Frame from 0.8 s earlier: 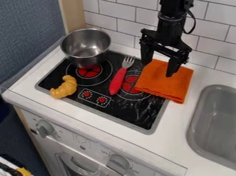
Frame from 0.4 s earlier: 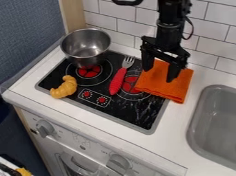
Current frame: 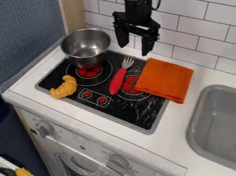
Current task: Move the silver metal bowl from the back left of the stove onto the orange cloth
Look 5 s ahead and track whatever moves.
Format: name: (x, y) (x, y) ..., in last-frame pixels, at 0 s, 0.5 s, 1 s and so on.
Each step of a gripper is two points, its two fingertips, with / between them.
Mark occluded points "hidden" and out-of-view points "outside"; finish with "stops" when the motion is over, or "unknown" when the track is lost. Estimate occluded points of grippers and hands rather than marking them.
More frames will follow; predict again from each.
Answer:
silver metal bowl: (86, 48) (86, 48) (86, 48) (86, 48) (87, 48) (89, 47) (115, 47) (147, 51) (166, 63) (161, 63) (159, 65)
black robot gripper: (122, 47)/(144, 56) (106, 39)/(127, 48) (101, 45)/(121, 55) (99, 53)/(118, 62) (102, 52)/(114, 59) (105, 52)/(111, 56) (133, 53)/(136, 56) (167, 59)/(170, 61) (185, 72)/(190, 75) (179, 73)/(183, 76) (175, 76)/(179, 79)

